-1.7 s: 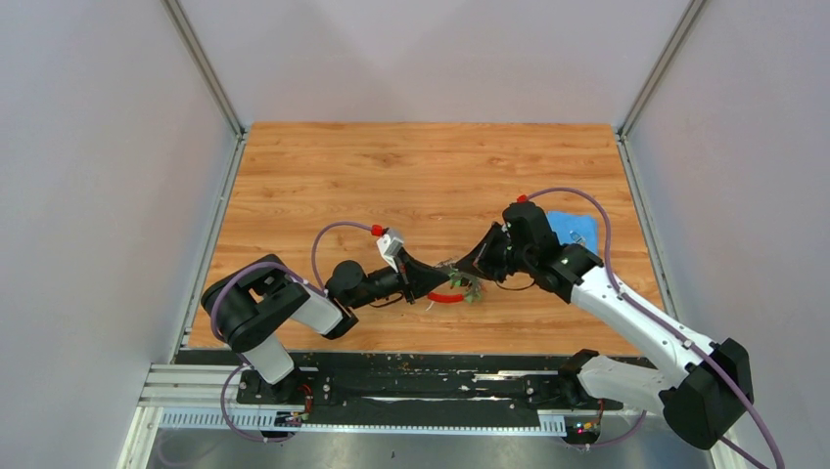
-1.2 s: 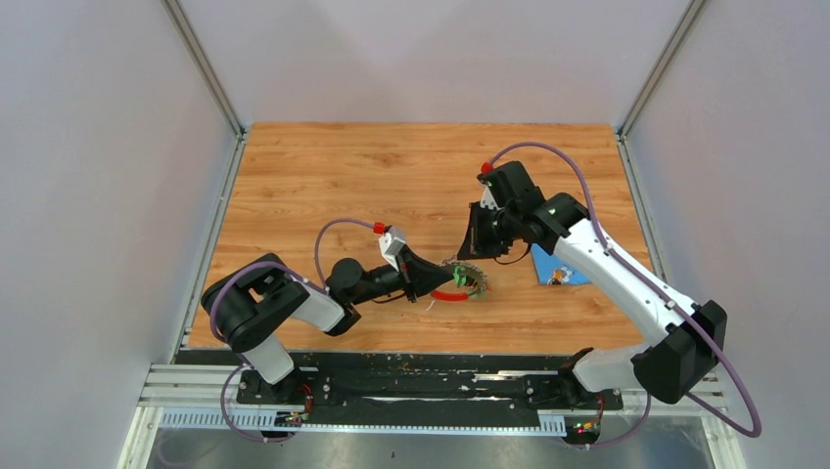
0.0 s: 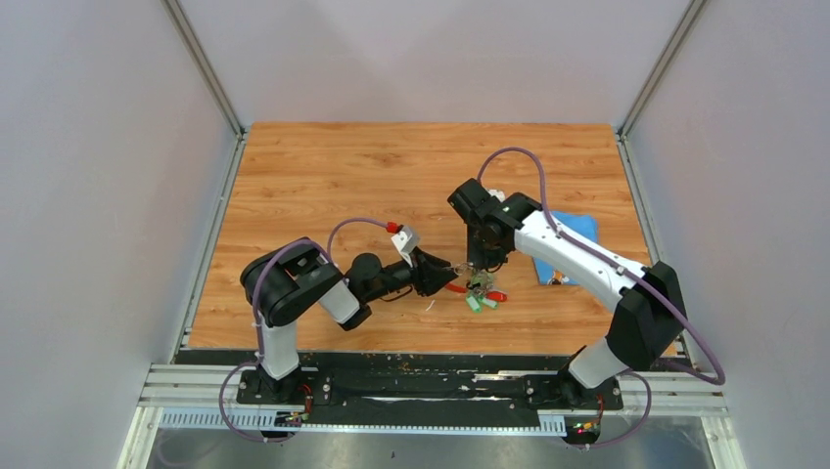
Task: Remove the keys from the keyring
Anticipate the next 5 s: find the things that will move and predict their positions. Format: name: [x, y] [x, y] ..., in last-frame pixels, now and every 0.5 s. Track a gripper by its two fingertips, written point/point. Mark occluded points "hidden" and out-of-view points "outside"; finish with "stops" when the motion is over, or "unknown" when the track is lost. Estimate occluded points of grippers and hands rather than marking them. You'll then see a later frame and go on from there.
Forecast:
robot's left gripper: [452, 264]/[458, 272] [443, 261]/[449, 271] [456, 259]/[465, 268] [463, 254]/[472, 261] [464, 252]/[471, 257] [465, 258]/[465, 258] [456, 260]/[456, 260] [457, 264]/[457, 264] [459, 268]/[459, 268] [463, 271]/[463, 271] [470, 276]/[470, 276]
robot's right gripper: [479, 266]/[479, 266] [482, 257]/[482, 257] [476, 251]/[476, 251] [473, 250]/[473, 250] [472, 250]/[472, 250] [468, 252]/[468, 252] [462, 255]/[462, 255] [464, 259]/[464, 259] [468, 260]/[468, 260] stops

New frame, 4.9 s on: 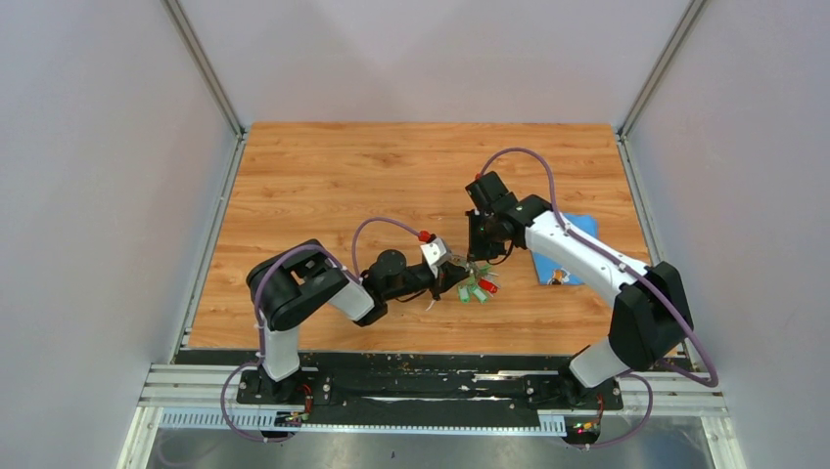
keyring with red and green tagged keys: [472, 280] [474, 279] [476, 279] [477, 279] [477, 279] [479, 280] [484, 285] [486, 290] [488, 290] [493, 291] [499, 295]
robot's left gripper: [470, 274]/[470, 274] [472, 279]/[472, 279] [477, 283]/[477, 283] [479, 282]/[479, 282] [479, 283]/[479, 283] [479, 282]/[479, 282] [477, 281]/[477, 281] [476, 281]/[476, 281] [476, 288]/[476, 288] [484, 290]/[484, 290] [491, 294]/[491, 294]
robot's right gripper: [469, 258]/[471, 258] [476, 260]/[488, 263] [477, 270]/[486, 274] [481, 272]/[486, 275] [479, 269]/[479, 269] [477, 270]/[477, 270] [476, 273]/[476, 273] [479, 277]/[479, 277] [484, 285]/[484, 285] [493, 285]/[499, 288] [498, 277]/[505, 283]

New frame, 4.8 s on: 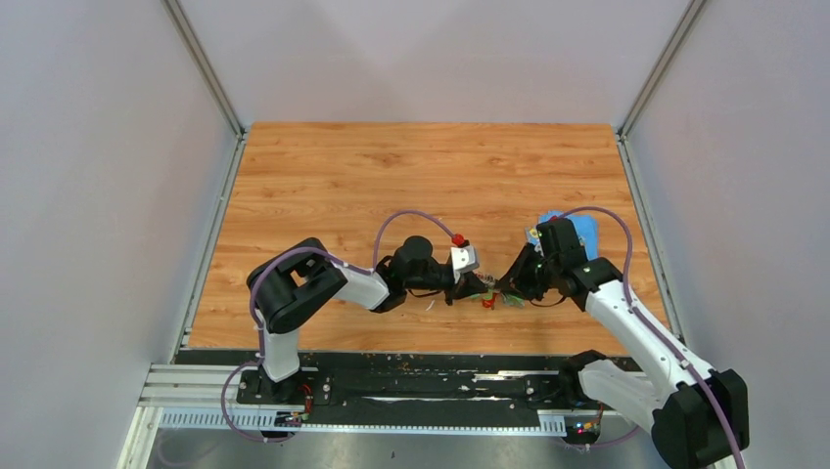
robot's right gripper: [497, 285]/[501, 288] [501, 271]/[510, 277] [483, 275]/[490, 279] [485, 272]/[499, 280] [481, 273]/[490, 278] [481, 266]/[488, 270] [511, 266]/[522, 272] [505, 295]/[513, 306] [499, 288]/[505, 297] stops

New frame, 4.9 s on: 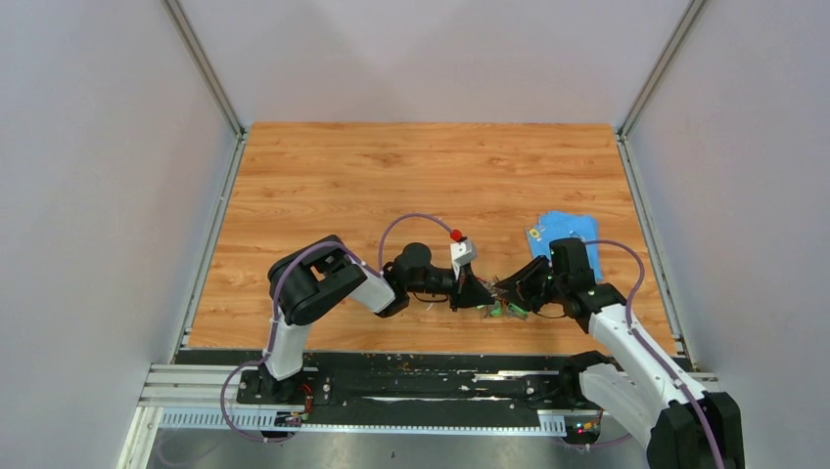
keyring with red and green tagged keys: [498, 301] [498, 301] [498, 301] [499, 301] [500, 301] [502, 300] [492, 298] [478, 297] [470, 299] stops
robot's left gripper: [495, 301]/[495, 301] [497, 299]/[497, 299] [498, 299]/[498, 299] [498, 299]/[498, 299] [497, 299]/[497, 299] [494, 300]/[494, 300] [489, 287]/[489, 287] [470, 289]/[470, 289] [452, 294]/[452, 294] [459, 290]/[459, 290] [465, 294]/[465, 294]
robot's right gripper: [497, 285]/[502, 293] [503, 280]/[508, 289] [502, 284]/[506, 290] [498, 287]/[500, 291] [498, 288]/[498, 288] [495, 291]/[495, 291] [485, 279]/[485, 279] [469, 282]/[469, 282] [455, 289]/[455, 289] [461, 284]/[462, 285] [465, 278]/[470, 280]

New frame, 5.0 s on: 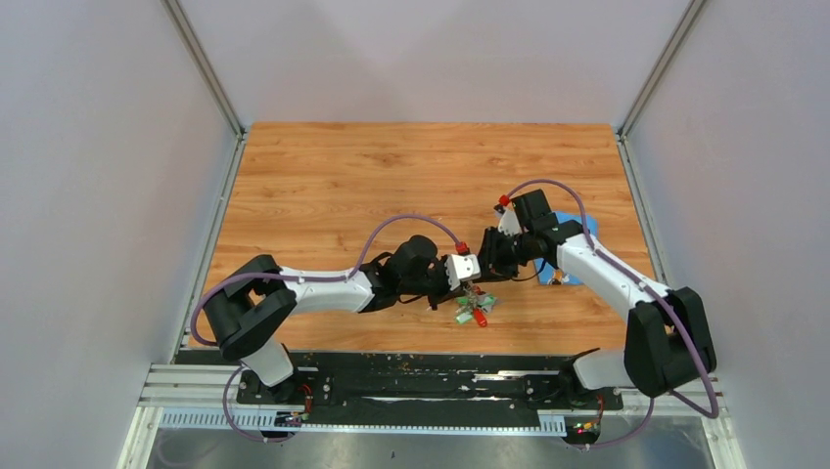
robot's right gripper: [466, 278]/[471, 280] [474, 280]/[481, 282] [473, 293]/[479, 297] stops

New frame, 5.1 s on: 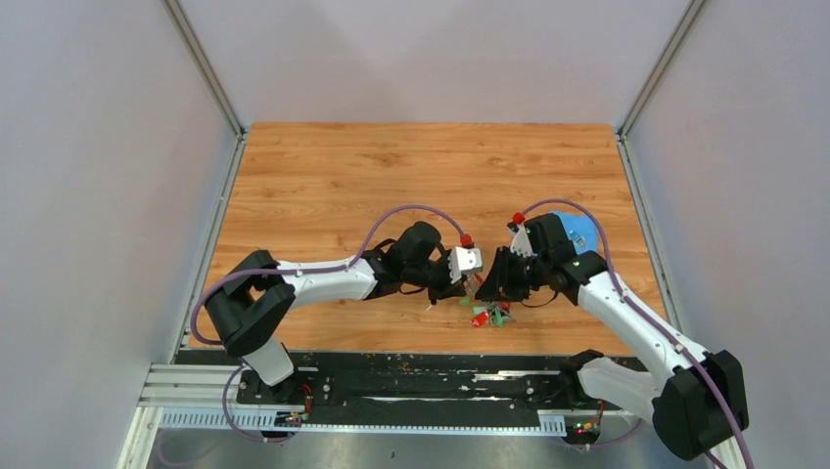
robot's left gripper: [466, 294]/[466, 294] [474, 309]/[474, 309] [481, 314]/[481, 314] [480, 315]/[480, 315] [476, 303]/[476, 303] [469, 284]/[469, 284] [467, 290]/[467, 290] [470, 298]/[470, 298] [478, 313]/[478, 313] [482, 315]/[482, 315] [485, 317]/[485, 317]
robot's right gripper: [476, 296]/[480, 297] [478, 297]/[486, 304] [485, 302]/[487, 305] [487, 307]/[487, 307] [480, 293]/[480, 293] [474, 285]/[474, 285] [478, 286]/[478, 286] [485, 279]/[493, 282] [488, 302]/[492, 306] [497, 308]/[500, 313] [503, 305]/[507, 312]

